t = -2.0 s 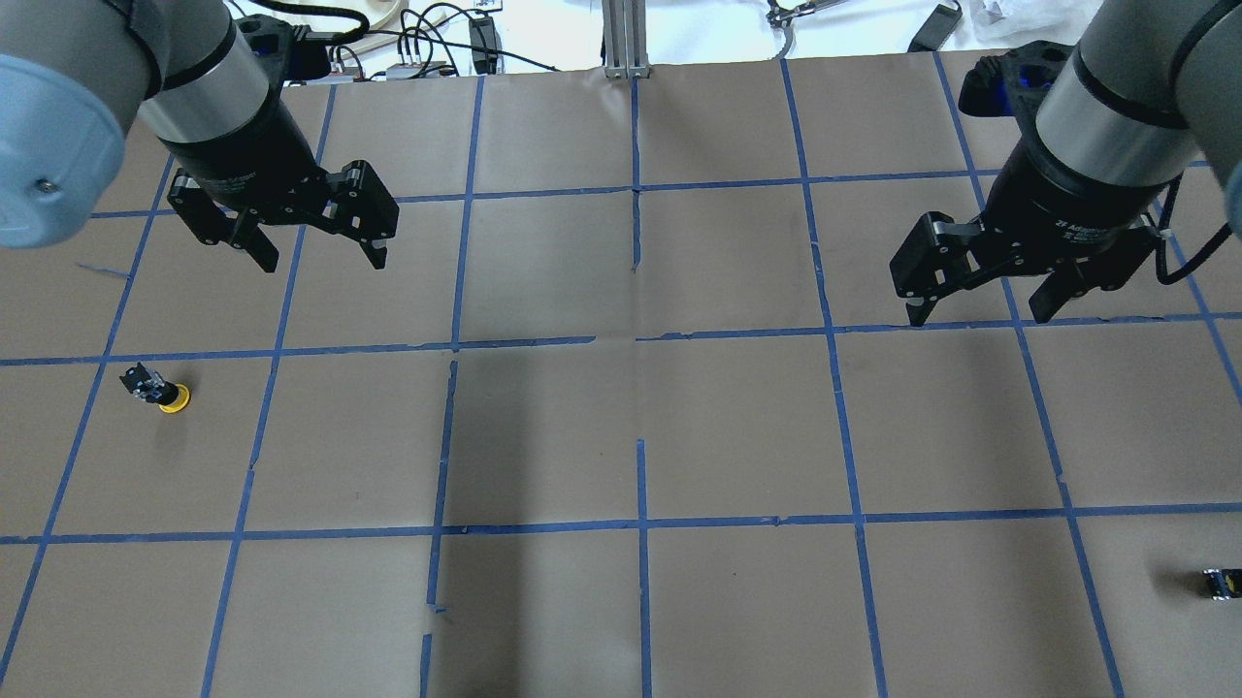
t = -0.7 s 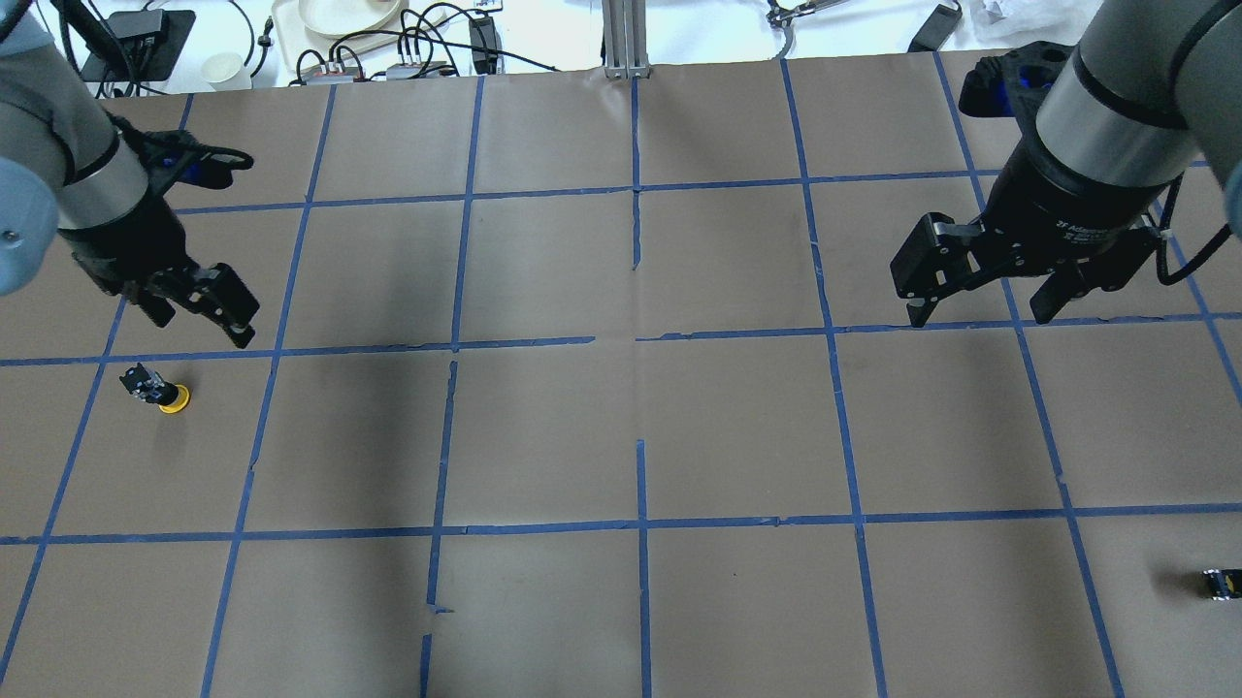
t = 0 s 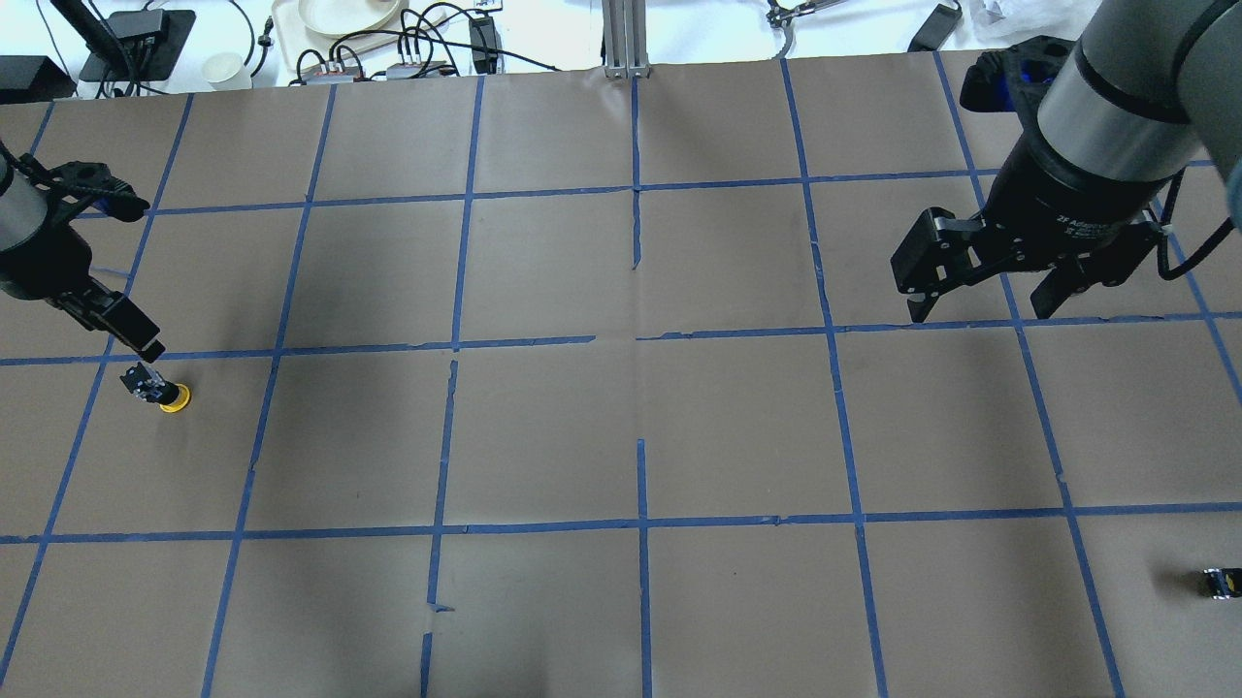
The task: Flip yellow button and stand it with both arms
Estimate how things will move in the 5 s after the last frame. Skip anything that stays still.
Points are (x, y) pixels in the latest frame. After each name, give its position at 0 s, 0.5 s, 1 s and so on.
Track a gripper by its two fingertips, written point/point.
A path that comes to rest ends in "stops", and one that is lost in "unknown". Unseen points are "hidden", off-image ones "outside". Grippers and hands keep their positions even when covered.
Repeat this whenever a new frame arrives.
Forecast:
yellow push button: (157, 390) (157, 390) (157, 390) (157, 390) (160, 389) (176, 385) (263, 369) (392, 339) (471, 278) (551, 217) (602, 179)
robot's left gripper: (83, 330)/(134, 361) (100, 333)/(128, 376) (129, 355)/(153, 402) (137, 366)/(162, 412) (140, 367)/(160, 404) (155, 369)/(167, 391) (235, 358)/(250, 375) (379, 330)/(394, 332) (502, 256)/(508, 240) (582, 194)/(579, 167) (589, 189)/(585, 161)
robot's right gripper: (919, 314)/(1035, 310) (919, 317)/(1034, 313) (919, 313)/(1034, 308) (924, 318)/(1040, 313) (883, 291)/(997, 317) (810, 230)/(902, 296) (765, 183)/(839, 273) (723, 128)/(772, 234) (702, 159)/(742, 265) (670, 168)/(708, 277) (649, 141)/(685, 256)

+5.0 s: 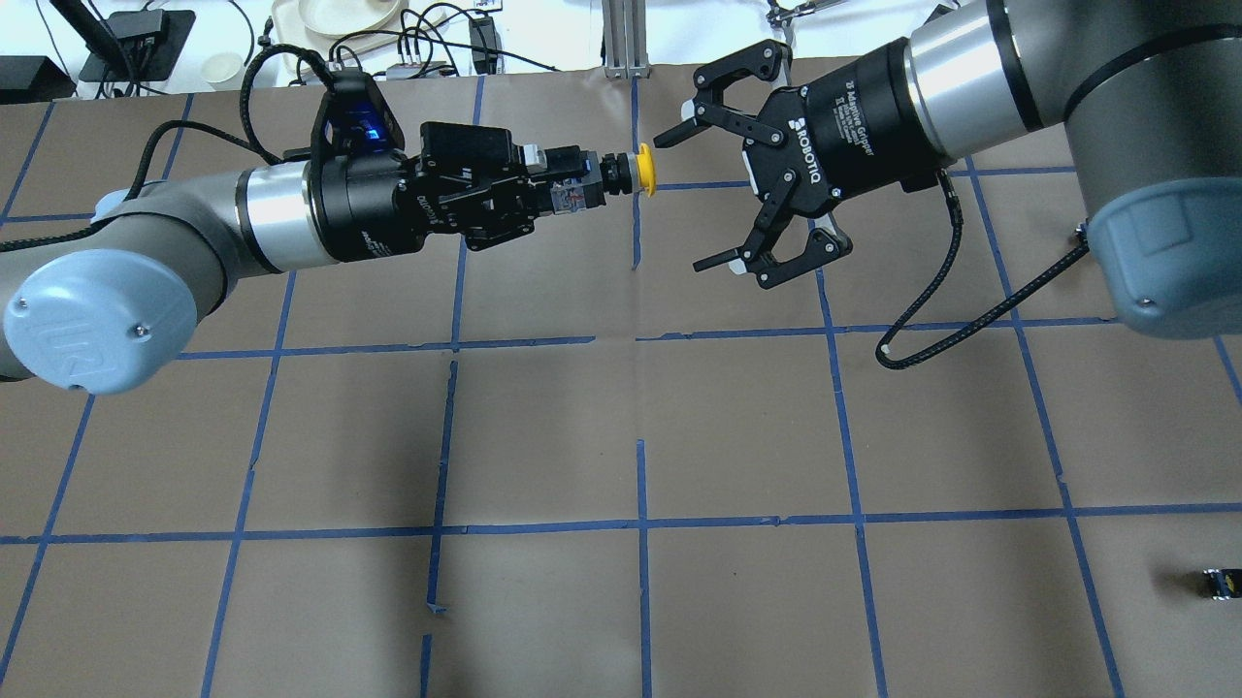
yellow push button: (602, 178) (602, 180) (602, 182) (602, 179) (602, 175) (608, 171) (677, 197) (798, 262) (925, 308) (1037, 328) (1146, 341)
robot's left gripper: (588, 189)/(585, 161) (589, 190)/(586, 163) (589, 192)/(587, 166) (589, 192)/(586, 166) (588, 191)/(585, 163) (575, 209)/(565, 139) (545, 259)/(562, 206) (477, 272)/(524, 246) (357, 215)/(434, 215) (248, 217)/(346, 224) (271, 224)/(369, 226)
robot's right gripper: (651, 144)/(688, 259) (638, 112)/(670, 226) (625, 109)/(653, 221) (621, 127)/(641, 209) (620, 143)/(633, 195) (630, 140)/(642, 191) (691, 155)/(709, 200) (787, 215)/(821, 241) (900, 275)/(939, 279) (1015, 297)/(1049, 285) (1134, 321)/(1158, 297)

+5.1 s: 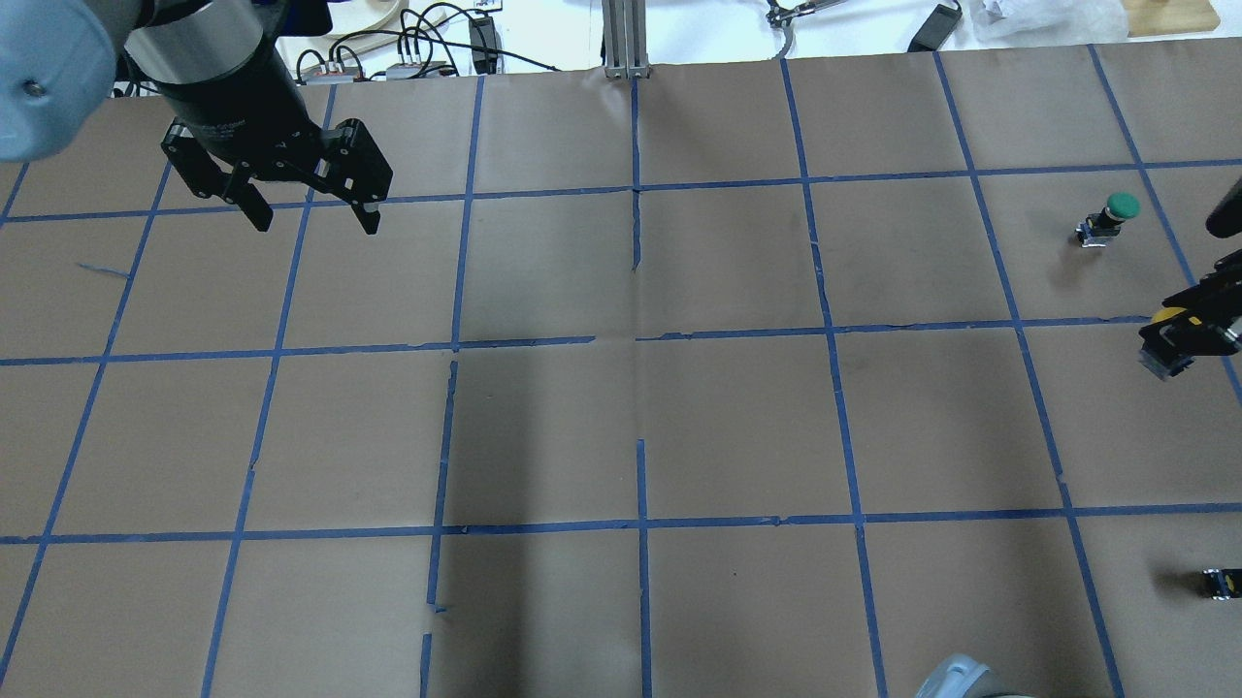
yellow push button: (1168, 343) (1180, 360) (1187, 375) (1185, 386) (1183, 395) (1170, 391) stops
robot's left gripper: (272, 225)/(370, 227) (274, 224)/(372, 226) (276, 225)/(373, 227) (277, 224)/(374, 227) (274, 221)/(372, 222) (263, 202)/(362, 202) (261, 184)/(361, 185) stops
robot's right gripper: (1150, 328)/(1171, 302) (1189, 355)/(1201, 324) (1180, 371)/(1189, 343) (1175, 383)/(1180, 356) (1190, 392)/(1194, 365) (1178, 386)/(1181, 358) (1168, 385)/(1172, 352) (1193, 390)/(1206, 333) (1211, 355)/outside (1144, 316)/(1200, 280) (1077, 283)/(1145, 251)

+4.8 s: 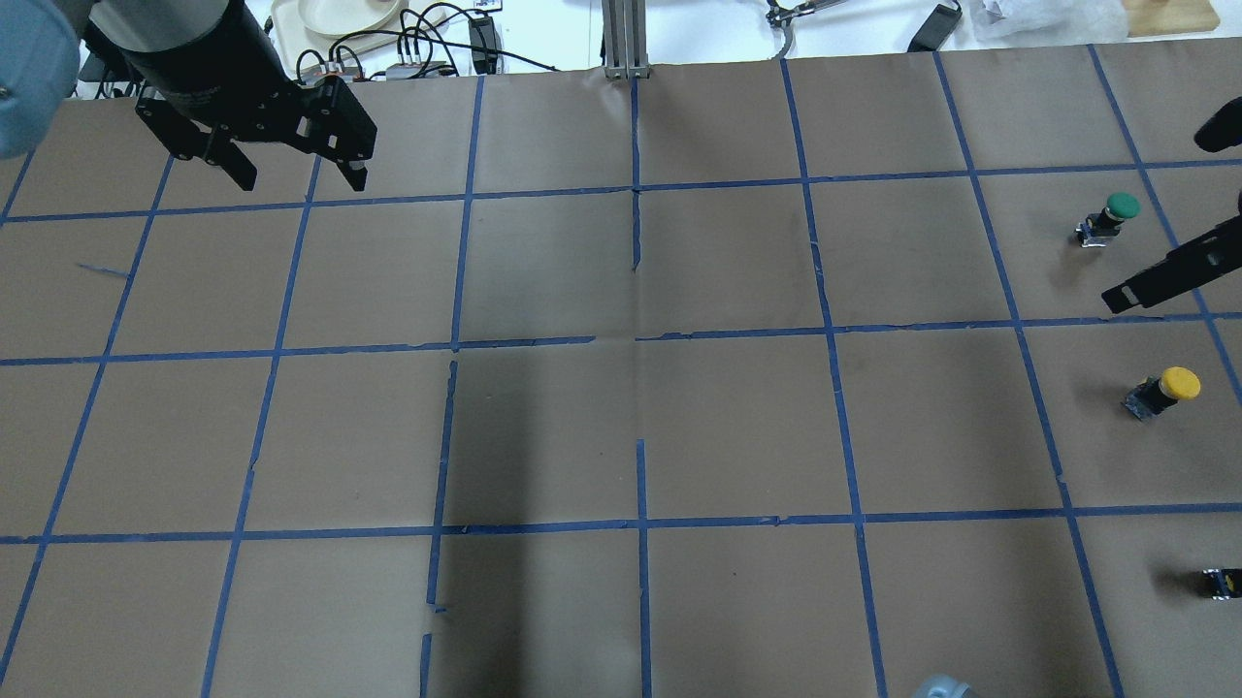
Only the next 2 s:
robot's right gripper: (1106, 294)/(1170, 259) (1014, 263)/(1090, 239) (949, 249)/(1038, 242) (898, 269)/(1005, 277) (862, 312)/(976, 329)

